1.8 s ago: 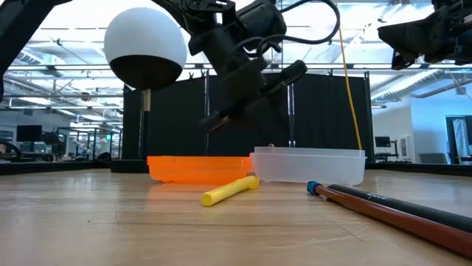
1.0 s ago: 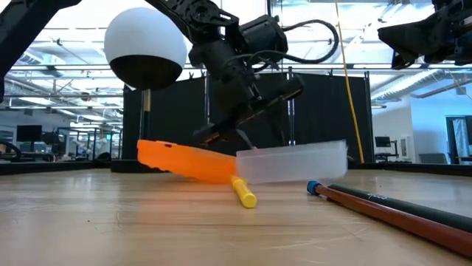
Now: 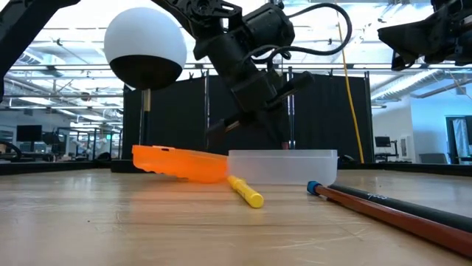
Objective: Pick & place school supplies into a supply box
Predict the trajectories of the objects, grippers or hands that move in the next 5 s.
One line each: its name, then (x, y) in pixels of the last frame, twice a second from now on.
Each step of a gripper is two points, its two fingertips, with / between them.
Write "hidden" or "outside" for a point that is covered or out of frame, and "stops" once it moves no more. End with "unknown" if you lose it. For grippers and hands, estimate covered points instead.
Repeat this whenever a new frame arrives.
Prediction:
robot's left gripper: (288, 153)/(287, 154) (280, 135)/(274, 139) (217, 140)/(217, 140) (185, 158)/(184, 158) (192, 157)/(192, 157) (201, 155)/(201, 155) (212, 144)/(212, 145) (226, 40)/(226, 40) (173, 48)/(173, 48) (144, 66)/(144, 66) (144, 65)/(144, 65)
robot's right gripper: (384, 40)/(384, 40) (384, 40)/(384, 40) (385, 41)/(385, 41) (385, 44)/(385, 44) (385, 44)/(385, 44) (385, 44)/(385, 44) (385, 43)/(385, 43) (384, 45)/(384, 45) (384, 47)/(384, 47) (378, 38)/(378, 38) outside

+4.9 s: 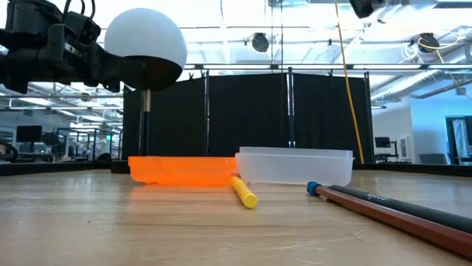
yellow highlighter: (244, 191) (244, 191) (244, 191) (247, 191) (263, 191) (279, 189) (288, 188) (288, 189) (290, 190) (281, 193) (258, 142)
red pencil with blue eraser: (395, 217) (395, 217) (395, 217) (395, 217) (397, 216) (408, 210) (414, 206) stops
black pen: (403, 207) (403, 207) (403, 207) (403, 207) (405, 206) (414, 202) (420, 199) stops
robot's left gripper: (144, 65)/(144, 65) (147, 99)/(147, 98) (146, 88)/(147, 88) (146, 93)/(146, 94) (146, 87)/(147, 87) (147, 86)/(148, 86) (147, 88)/(148, 88) stops
robot's right gripper: outside (224, 21)/(224, 21) (216, 98)/(216, 98) (197, 113)/(223, 125) (226, 183)/(256, 191) (185, 149)/(215, 163) (261, 131)/(283, 140) (289, 177)/(303, 178) (325, 246)/(339, 243) (329, 253)/(331, 252) (265, 167)/(268, 169)

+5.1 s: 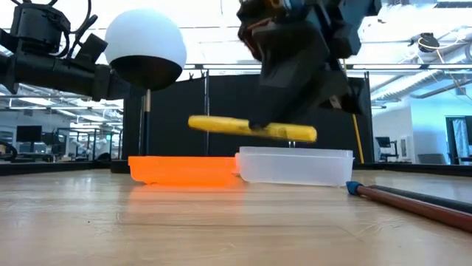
yellow highlighter: (252, 129) (254, 56) (278, 121) hidden hidden hidden hidden hidden hidden hidden hidden
robot's left gripper: (147, 92)/(147, 92) (147, 92)/(147, 92) (147, 92)/(147, 92) (147, 91)/(148, 91) (147, 91)/(147, 91) (147, 91)/(148, 91) (149, 76)/(150, 76) (147, 71)/(146, 70) (157, 61)/(157, 60) (155, 83)/(154, 82) (147, 68)/(147, 68)
robot's right gripper: (253, 131)/(256, 133) (247, 50)/(249, 52) (285, 119)/(288, 121) (280, 160)/(283, 161) (268, 131)/(281, 140) (283, 18)/(288, 27) (283, 23)/(283, 24) (293, 33)/(293, 33) (315, 45)/(315, 45) (323, 50)/(323, 50) (338, 55)/(338, 55)

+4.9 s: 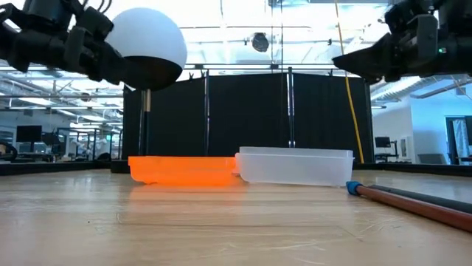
robot's left gripper: (152, 74)/(152, 74) (131, 49)/(131, 48) (128, 58)/(128, 58) (165, 69)/(165, 69) (262, 60)/(259, 62) (376, 71)/(375, 77) (362, 141)/(355, 146) (375, 157)/(365, 169) (355, 176)/(335, 188) (365, 168)/(344, 181) (367, 170)/(345, 182)
robot's right gripper: (333, 52)/(333, 52) (348, 47)/(348, 47) (363, 46)/(363, 46) (362, 42)/(362, 42) (362, 41)/(362, 41) (366, 42)/(366, 42) (366, 40)/(366, 40) (366, 42)/(366, 42) (366, 43)/(366, 43) (365, 44)/(365, 44) (364, 50)/(364, 50)

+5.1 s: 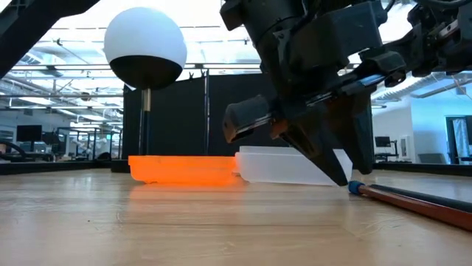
robot's left gripper: (367, 170)/(344, 182) (360, 188)/(335, 198) (321, 220)/(296, 227) (312, 201)/(286, 208) (392, 156)/(369, 171) (304, 137)/(301, 139) (185, 79)/(184, 79) (136, 53)/(136, 53) (128, 60)/(127, 60) (134, 52)/(133, 51) (134, 48)/(133, 46)
robot's right gripper: (364, 51)/(364, 51) (364, 54)/(364, 54) (363, 54)/(363, 54) (363, 54)/(363, 54) (363, 54)/(363, 54) (363, 54)/(363, 54) (362, 59)/(362, 59) (361, 70)/(361, 70) (348, 39)/(348, 39) outside (341, 53)/(341, 53)

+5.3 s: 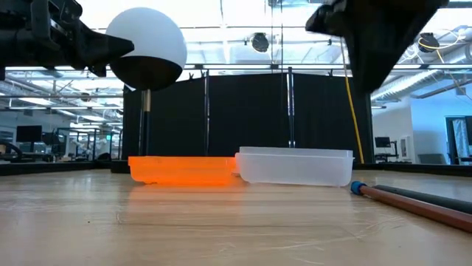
red pencil with blue eraser: (417, 206) (417, 206) (417, 206) (417, 206) (421, 200) (423, 196) (421, 193) (404, 146) (359, 86) (279, 89) (275, 133)
black pen: (422, 199) (422, 199) (422, 199) (422, 199) (426, 196) (431, 194) stops
robot's right gripper: (364, 89)/(364, 89) (370, 160)/(370, 160) (347, 161)/(353, 163) (346, 164)/(365, 166) (368, 204)/(390, 203) (371, 217)/(384, 217) (369, 214)/(374, 213) (315, 129)/(318, 130) (270, 82)/(272, 84) (257, 80)/(259, 82) (267, 119)/(269, 120)

